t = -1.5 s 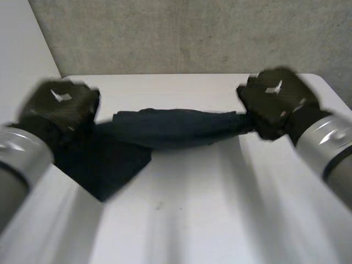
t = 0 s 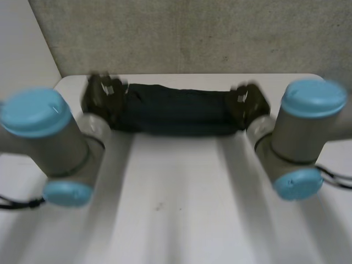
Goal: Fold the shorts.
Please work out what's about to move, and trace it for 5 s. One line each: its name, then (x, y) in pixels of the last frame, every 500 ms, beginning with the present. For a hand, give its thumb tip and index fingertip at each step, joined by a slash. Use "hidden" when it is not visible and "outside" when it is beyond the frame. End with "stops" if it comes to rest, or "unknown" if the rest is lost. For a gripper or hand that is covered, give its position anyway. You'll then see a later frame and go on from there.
dark shorts: (175, 111) (176, 152) (175, 185) (169, 187) (167, 184) (169, 179) (172, 174) (174, 165) (175, 154) (175, 142) (183, 148)
left robot hand: (122, 112)/(127, 91) (122, 161)/(129, 136) (122, 189)/(132, 160) (119, 145)/(134, 119) (108, 159)/(119, 142) (110, 172)/(120, 154) (111, 185)/(120, 166) (115, 178)/(125, 158) (120, 158)/(133, 135) (125, 139)/(141, 113) (126, 137)/(138, 99)
right robot hand: (233, 117)/(228, 99) (241, 175)/(231, 159) (246, 221)/(233, 206) (245, 221)/(230, 202) (244, 216)/(229, 197) (243, 204)/(230, 184) (242, 192)/(231, 171) (242, 184)/(232, 160) (242, 178)/(234, 151) (242, 172)/(235, 141) (205, 172)/(198, 150)

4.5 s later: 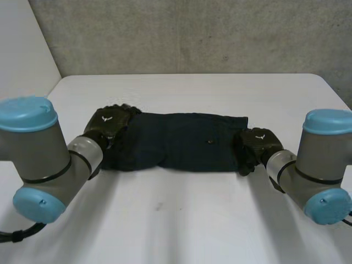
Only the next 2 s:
dark shorts: (175, 142) (183, 148) (190, 153) (194, 160) (196, 166)
left robot hand: (125, 139)/(141, 113) (126, 137)/(138, 99) (127, 135)/(136, 86) (145, 156)/(150, 109) (169, 185)/(171, 146)
right robot hand: (242, 172)/(235, 141) (205, 172)/(198, 150) (168, 172)/(160, 158) (181, 173)/(172, 150) (218, 173)/(210, 136)

